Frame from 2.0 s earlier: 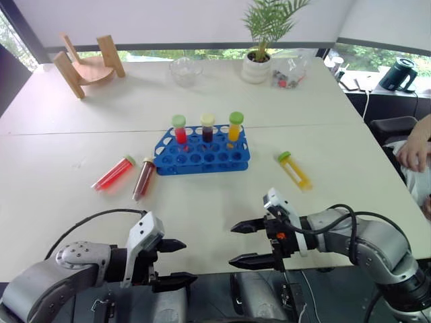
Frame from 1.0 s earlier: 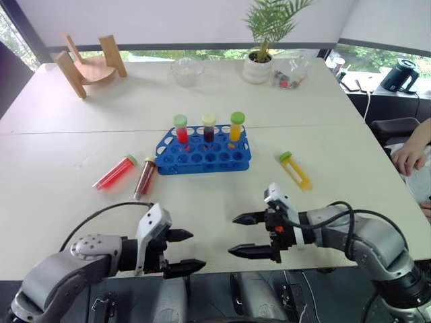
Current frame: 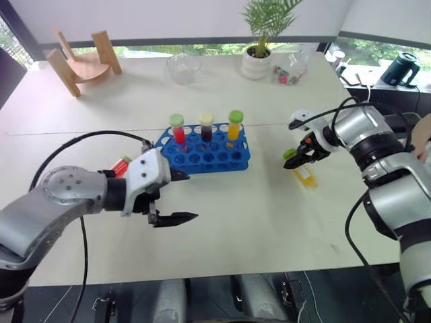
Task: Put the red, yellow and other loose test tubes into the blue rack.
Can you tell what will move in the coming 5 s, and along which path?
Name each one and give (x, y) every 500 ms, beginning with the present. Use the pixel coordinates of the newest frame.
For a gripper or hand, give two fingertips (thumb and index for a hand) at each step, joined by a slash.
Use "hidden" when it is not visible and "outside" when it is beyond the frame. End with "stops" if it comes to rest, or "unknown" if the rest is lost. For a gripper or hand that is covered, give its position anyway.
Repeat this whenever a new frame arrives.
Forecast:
yellow test tube with green cap: (300, 168) (259, 129) (238, 121) (235, 132) (234, 135) (235, 137) (232, 147) (236, 149) stops
dark brown test tube with cream cap: hidden (137, 181) (140, 179) (140, 180) (140, 180) (140, 180) (140, 180) (140, 180) (140, 180) (143, 178) (128, 180)
left gripper: (191, 178)/(199, 215) (174, 171)/(185, 203) (164, 168)/(172, 199) (160, 169)/(168, 199) (160, 170)/(168, 199) (161, 169)/(170, 197) (163, 171)/(172, 199) (127, 141)/(144, 164) (131, 168)/(148, 187) (148, 162)/(157, 176) (137, 169)/(143, 176)
right gripper: (296, 154)/(284, 167) (257, 113)/(246, 125) (247, 105)/(229, 109) (245, 119)/(226, 122) (243, 122)/(225, 125) (244, 124)/(226, 127) (239, 129)/(222, 138) (250, 130)/(239, 166) (213, 186)/(213, 225) (200, 180)/(194, 218) (203, 182)/(193, 218)
human hand: (424, 158)/(415, 161) (414, 160)/(404, 167) (416, 163)/(407, 170) (416, 164)/(407, 170) (416, 164)/(407, 170) (417, 164)/(408, 171) (416, 164)/(407, 170) (416, 164)/(407, 171) (416, 165)/(407, 172) (420, 168)/(411, 175) (417, 165)/(408, 172)

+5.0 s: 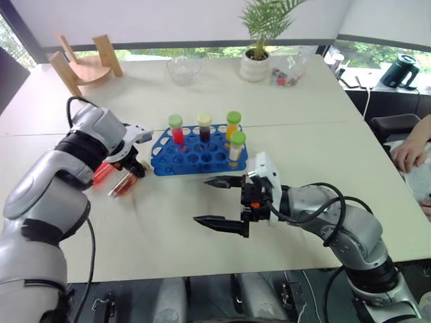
yellow test tube with green cap: (236, 149) (244, 149) stops
dark brown test tube with cream cap: (128, 180) (157, 139) (203, 134) (217, 137) (216, 139) (215, 145) (210, 149) stops
red test tube with green cap: (105, 170) (115, 166) (114, 166) (114, 166) (114, 166) (113, 166) (109, 168) (112, 166) (111, 166) (111, 164) (139, 149)
left gripper: (137, 169)/(143, 176) (159, 124)/(166, 130) (197, 120)/(213, 126) (213, 126)/(227, 133) (212, 128)/(226, 135) (210, 136)/(224, 141) (162, 116)/(179, 138) (108, 137)/(122, 153) (106, 164)/(116, 180) (108, 161)/(115, 172) (136, 148)/(147, 155)
right gripper: (203, 182)/(193, 218) (222, 170)/(215, 205) (232, 168)/(226, 199) (235, 165)/(226, 195) (232, 159)/(222, 190) (231, 159)/(221, 189) (229, 168)/(220, 197) (203, 188)/(201, 227) (199, 188)/(190, 225) (203, 190)/(193, 225) (212, 186)/(205, 222)
human hand: (417, 165)/(408, 172) (424, 172)/(414, 178) (424, 173)/(416, 180) (424, 173)/(416, 180) (424, 173)/(415, 180) (423, 172)/(414, 179) (420, 169)/(411, 176) (424, 172)/(415, 178) stops

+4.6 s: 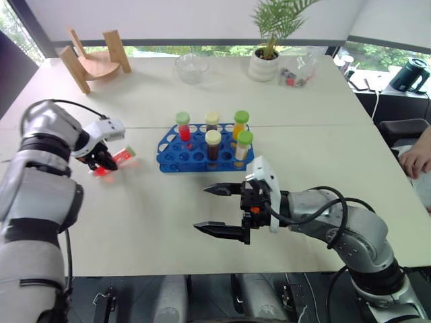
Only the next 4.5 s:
red test tube with green cap: (112, 161) (146, 146) (180, 131) (182, 136) (186, 139) (185, 139) (184, 139) (183, 140) (183, 143) (184, 151)
left gripper: (110, 159)/(117, 169) (142, 145)/(154, 152) (175, 131)/(191, 135) (176, 134)/(192, 139) (181, 137)/(196, 142) (179, 136)/(194, 142) (179, 136)/(194, 142) (177, 138)/(193, 143) (176, 140)/(192, 147) (176, 145)/(194, 157)
right gripper: (203, 189)/(193, 225) (214, 185)/(207, 221) (225, 181)/(222, 217) (225, 177)/(219, 211) (222, 175)/(215, 208) (219, 171)/(212, 204) (217, 170)/(210, 202) (215, 169)/(207, 200) (212, 168)/(204, 200) (209, 169)/(201, 201)

